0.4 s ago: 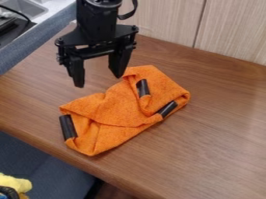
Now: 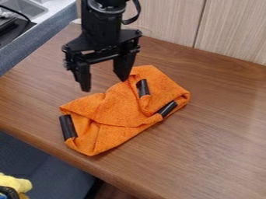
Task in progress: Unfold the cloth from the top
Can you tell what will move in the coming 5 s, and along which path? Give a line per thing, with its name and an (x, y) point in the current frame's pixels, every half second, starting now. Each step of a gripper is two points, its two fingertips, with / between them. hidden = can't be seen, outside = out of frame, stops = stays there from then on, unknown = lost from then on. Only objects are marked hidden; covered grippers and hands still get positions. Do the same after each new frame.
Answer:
orange cloth with black tape: (122, 110) (122, 110) (122, 110) (122, 110) (119, 111) (120, 110) (125, 107) (130, 104) (136, 102) (140, 100) (140, 100)
black robot gripper: (86, 91)/(124, 81) (106, 93)/(140, 85) (126, 95)/(155, 89) (134, 98)/(159, 95) (134, 98)/(148, 96) (142, 94)/(149, 93) (166, 74)/(173, 72) (183, 66)/(190, 64) (196, 66)/(203, 64) (206, 65)/(214, 62) (203, 56)/(219, 51)

